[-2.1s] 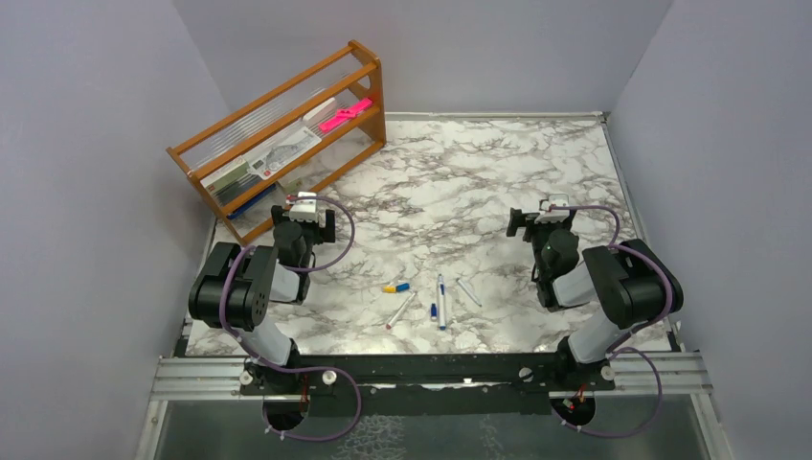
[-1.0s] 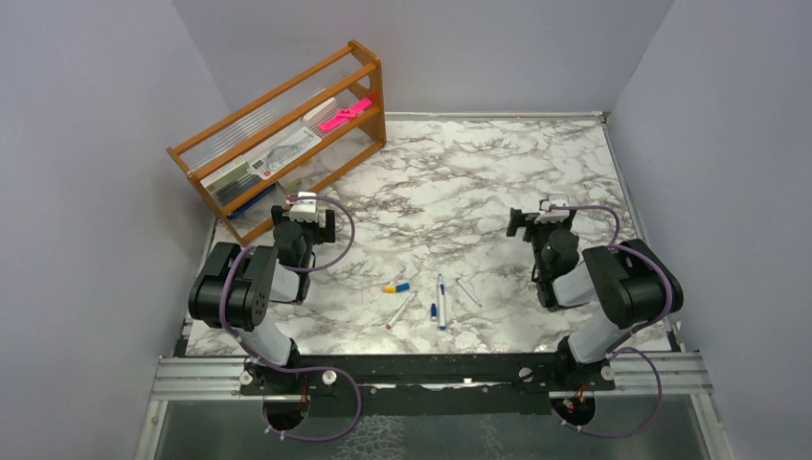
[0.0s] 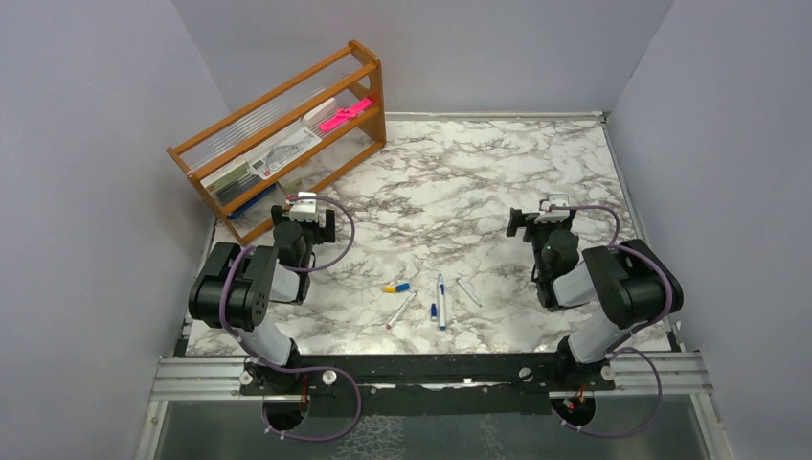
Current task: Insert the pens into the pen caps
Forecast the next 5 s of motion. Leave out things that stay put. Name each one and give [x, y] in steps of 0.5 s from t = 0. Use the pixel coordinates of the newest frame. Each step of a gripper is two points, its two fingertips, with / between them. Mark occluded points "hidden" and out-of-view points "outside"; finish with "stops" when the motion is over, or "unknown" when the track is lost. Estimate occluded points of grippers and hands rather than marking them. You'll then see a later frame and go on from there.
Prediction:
robot's left gripper: [294, 210]/[328, 213] [294, 210]/[328, 213] [296, 206]/[331, 211] [346, 183]/[380, 195] [347, 184]/[380, 185] [359, 189]/[362, 189] [358, 204]/[390, 212] stops
robot's right gripper: [513, 207]/[551, 205] [513, 207]/[551, 205] [513, 207]/[551, 205] [513, 207]/[551, 205] [524, 161]/[563, 167] [488, 234]/[490, 234] [474, 260]/[487, 258] [464, 269]/[479, 265] [457, 282]/[474, 276] [458, 292]/[475, 286] [466, 289]/[468, 288]

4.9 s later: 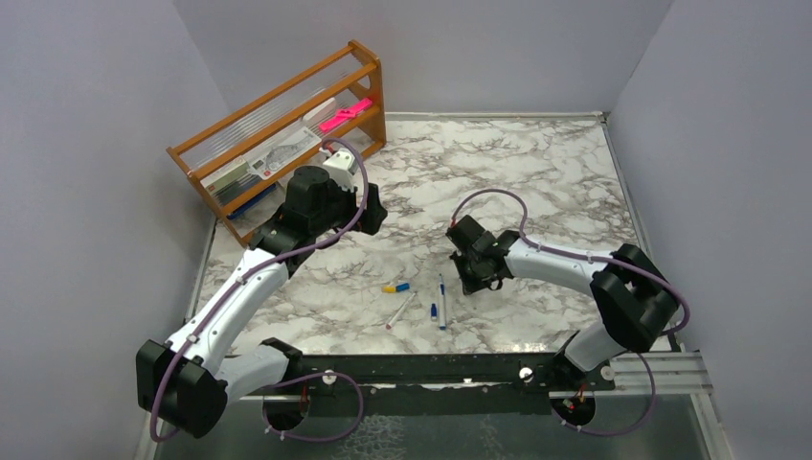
thin white pen: [468, 292] [449, 276] [430, 260] [416, 248] [414, 243] [412, 239] [392, 257] [393, 260] [400, 250] [406, 241] [409, 237]
robot's left gripper: [354, 201]/[387, 212] [388, 217]/[411, 221] [405, 227]/[416, 228] [410, 231]/[416, 231] [415, 232]/[416, 232] [409, 219]/[410, 219] [381, 245]/[382, 244] [373, 253]/[376, 247] [373, 245]/[379, 239] [389, 194]/[400, 193] [347, 197]/[358, 195]
robot's right gripper: [466, 290]/[469, 289] [444, 256]/[446, 255] [421, 246]/[422, 245] [412, 246]/[414, 245] [410, 246]/[412, 245] [417, 234]/[439, 228] [418, 242]/[440, 238] [416, 251]/[438, 243] [422, 250]/[434, 247] [410, 229]/[430, 217] [410, 243]/[425, 230]

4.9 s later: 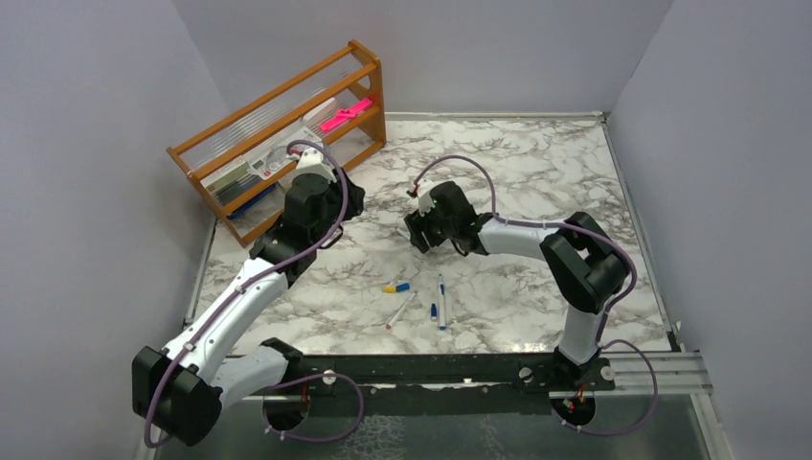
thin white pen: [409, 238] [411, 237] [410, 232] [408, 231] [404, 234] [396, 225] [376, 204] [373, 202] [373, 208] [384, 210] hidden
robot's left gripper: [350, 191]/[362, 190] [347, 206]/[358, 204] [374, 209]/[392, 208] [400, 218]/[409, 218] [400, 227]/[403, 227] [394, 222]/[395, 222] [366, 195]/[368, 197] [373, 199]/[374, 201] [376, 195]/[381, 200] [386, 182]/[405, 207] [405, 212]/[410, 225]
robot's right gripper: [411, 240]/[427, 227] [409, 241]/[414, 236] [419, 242]/[421, 240] [406, 235]/[407, 233] [405, 233]/[406, 231] [405, 230]/[416, 216] [409, 219]/[414, 222] [385, 189]/[383, 194] [379, 188]/[379, 189] [384, 193]/[385, 191] [392, 205]/[393, 202]

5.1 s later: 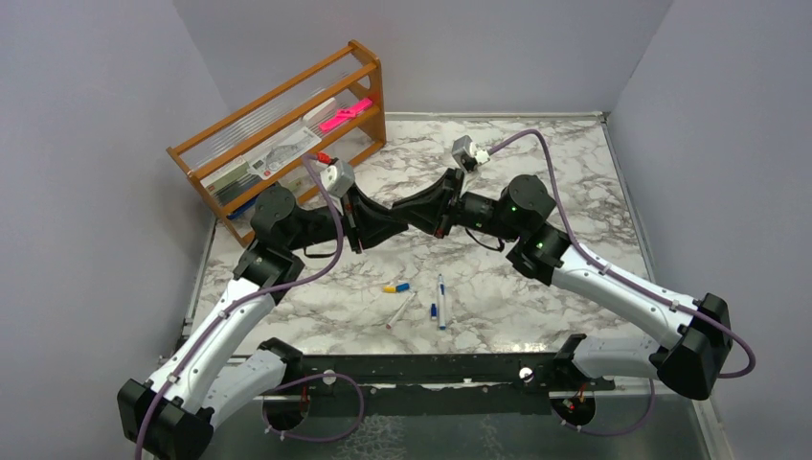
blue pen cap: [434, 311] [434, 311] [434, 311] hidden hidden hidden hidden hidden [428, 301] [425, 297] [424, 295]
robot's left gripper: [407, 220]/[409, 224] [407, 228]/[407, 229] [395, 215]/[396, 215] [386, 210]/[387, 211] stops
robot's right gripper: [391, 207]/[393, 204] [394, 214]/[404, 196] [435, 230]/[452, 224] [437, 294]/[447, 290] [434, 313]/[445, 308] [430, 313]/[434, 311] [431, 321]/[433, 320] [432, 317]/[434, 316] [434, 310]/[437, 309] [436, 294]/[438, 293] [425, 282]/[429, 281]

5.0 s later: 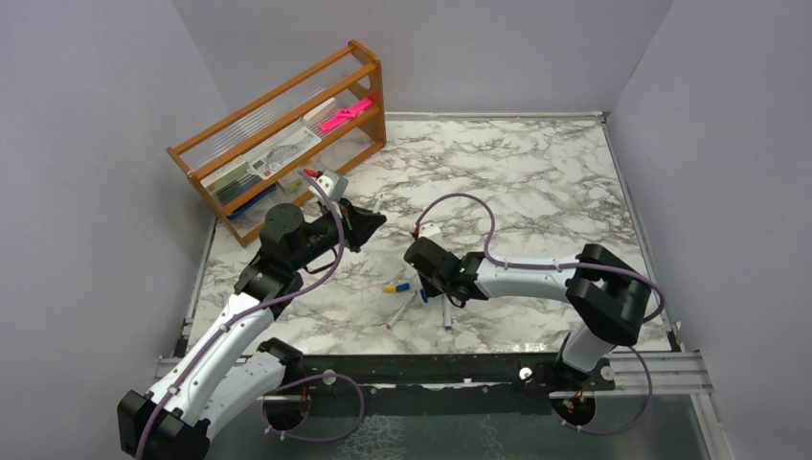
thin white pen: [376, 211] [376, 211] [376, 211] [373, 215] [365, 226] [368, 220] [375, 221] stops
blue pen cap: [424, 295] [424, 296] [421, 296] hidden [413, 229] [385, 195] [371, 192] stops
robot's right gripper: [425, 282]/[429, 281] [419, 280]/[431, 276] [419, 289]/[430, 285] [423, 286]/[426, 285] [421, 205]/[424, 205] [381, 180]/[383, 179] [367, 184]/[369, 182] [367, 186]/[368, 184] [372, 180]/[374, 178] [373, 180]/[375, 179] [375, 189]/[376, 188]

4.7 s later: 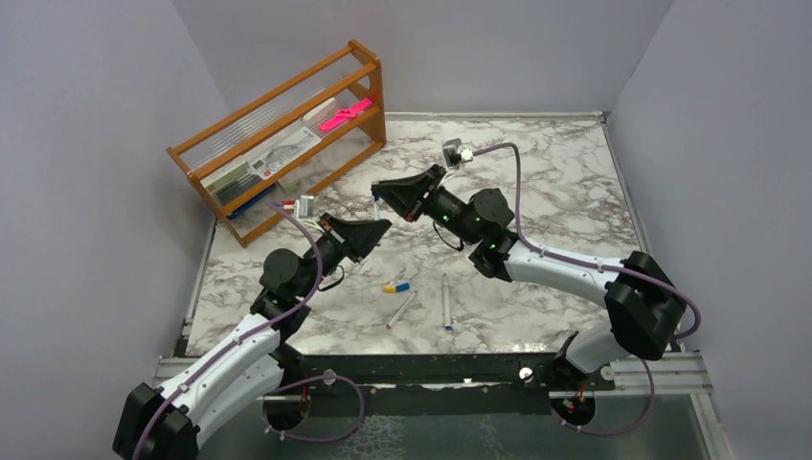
thin white pen: [377, 220] [377, 220] [377, 220] [377, 220] [377, 221] [376, 223] [386, 225] [392, 227] stops
blue pen cap: [376, 194] [376, 194] [376, 194] [374, 194] [374, 199] [373, 204] [386, 206] [393, 209] [398, 207] stops
robot's right gripper: [374, 185]/[376, 183] [374, 188]/[376, 186] [373, 183]/[375, 182] [373, 185]/[374, 183] [372, 188]/[374, 187] [372, 196]/[373, 195] [386, 200]/[388, 199] [392, 205]/[394, 204] [398, 203]/[399, 202] stops

